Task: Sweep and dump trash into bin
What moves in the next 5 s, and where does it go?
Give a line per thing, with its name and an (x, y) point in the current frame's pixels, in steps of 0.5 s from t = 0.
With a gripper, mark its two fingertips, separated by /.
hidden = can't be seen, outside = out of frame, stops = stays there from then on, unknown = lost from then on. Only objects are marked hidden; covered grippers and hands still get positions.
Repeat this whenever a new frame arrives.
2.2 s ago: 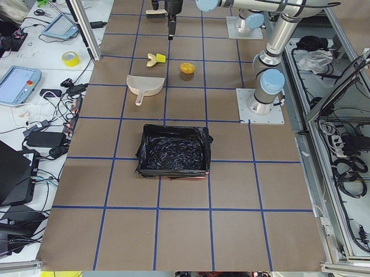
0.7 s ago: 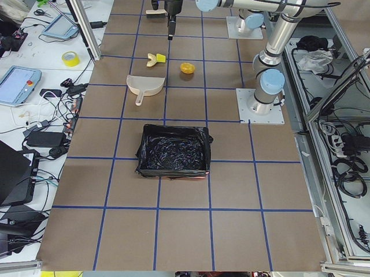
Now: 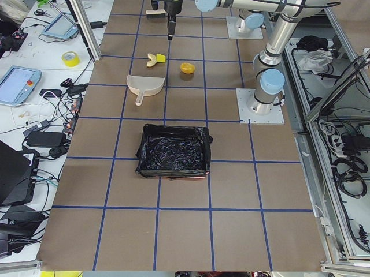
robot's left gripper: (170, 40)/(169, 28) (165, 40)/(169, 30) (153, 50)/(168, 46) (145, 71)/(162, 72) (134, 92)/(150, 94) (132, 98)/(147, 100) (132, 100)/(147, 101) (134, 100)/(144, 101) stops
robot's right gripper: outside outside outside outside outside (174, 7)/(174, 0) (175, 10)/(172, 3) (175, 13)/(173, 7) (175, 13)/(174, 10) (173, 9)/(172, 7) (170, 13)/(170, 11)

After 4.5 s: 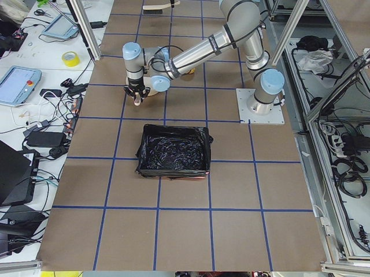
beige dustpan: (145, 87) (145, 87) (145, 87) (145, 87) (145, 87) (145, 87) (145, 87) (145, 87) (145, 86) (150, 85) (165, 86)
hand brush with black bristles: (157, 9) (157, 14) (156, 19) (156, 21) hidden hidden hidden hidden hidden hidden hidden
robot's left gripper: (136, 100)/(142, 101) (136, 100)/(142, 101) (136, 100)/(142, 101) (136, 100)/(142, 101) (136, 100)/(142, 101) (136, 100)/(142, 101) (136, 100)/(142, 101) (136, 100)/(142, 101) (136, 100)/(142, 101) (139, 97)/(144, 98) (159, 95)/(165, 95)
robot's right gripper: (173, 10)/(173, 8) (170, 12)/(170, 10) (173, 26)/(173, 24) (176, 43)/(176, 40) (176, 51)/(177, 49) (173, 60)/(174, 58) (171, 67)/(172, 65) (173, 75)/(174, 73) (172, 71)/(174, 69) (180, 53)/(182, 51) (202, 46)/(203, 43)

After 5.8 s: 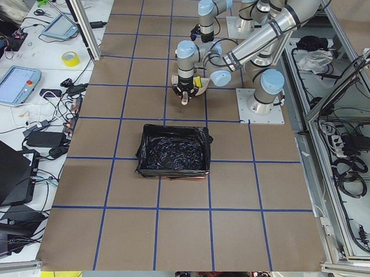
beige dustpan: (190, 86) (190, 86) (189, 85) (187, 85) (187, 85) (185, 89) (182, 101) (179, 115) (182, 141) (181, 155) (173, 144)
hand brush with black bristles: (191, 56) (189, 63) (188, 70) (188, 73) (186, 69) (180, 60) (167, 34) (155, 9) (155, 7) (156, 7) (159, 9)
orange-yellow potato-like lump: hidden hidden (179, 78) (177, 79) (176, 79) (174, 83) (169, 95) (164, 107) (168, 133) (172, 145) (173, 138)
yellow sponge: (197, 82) (197, 82) (196, 81) (195, 82) (195, 82) (194, 85) (193, 99) (192, 112) (196, 135) (193, 153) (184, 158)
robot's left gripper: (183, 100)/(189, 101) (182, 99)/(188, 100) (181, 99)/(187, 100) (179, 99)/(185, 100) (179, 99)/(184, 100) (172, 99)/(178, 100) (167, 112)/(173, 113) (173, 135)/(180, 136) (173, 163)/(181, 164) (169, 168)/(178, 168) (155, 144)/(164, 145)
robot's right gripper: (208, 60)/(209, 58) (207, 68)/(208, 66) (207, 77)/(208, 75) (209, 81)/(211, 79) (204, 75)/(206, 73) (197, 59)/(198, 56) (183, 31)/(184, 28) (171, 12)/(172, 10) (167, 7)/(167, 4) (171, 9)/(171, 7) (174, 11)/(174, 9)

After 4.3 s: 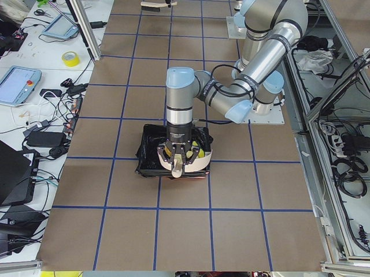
beige dustpan: (184, 158) (177, 150) (164, 131) (149, 112) (144, 96) (145, 87) stops
hand brush with black bristles: (155, 6) (159, 9) (159, 10) stops
orange-yellow potato-like lump: (171, 149) (173, 139) stops
curved pale bread piece: (186, 153) hidden hidden (177, 150) stops
yellow sponge: (198, 150) (186, 157) stops
robot's left gripper: (173, 172)/(182, 173) (161, 150)/(170, 151) (136, 130)/(144, 133) (129, 107)/(136, 110) (134, 101)/(141, 102) (137, 102)/(142, 103) (138, 101)/(143, 102) (135, 100)/(143, 101) (130, 78)/(146, 79) (152, 54)/(166, 48) (172, 46)/(178, 35)
robot's right gripper: (170, 8)/(170, 6) (173, 10)/(173, 8) (174, 11)/(174, 10) (174, 12)/(174, 10) (175, 13)/(175, 11) (175, 13)/(175, 11) (174, 13)/(175, 9) (170, 5)/(171, 0) outside outside outside

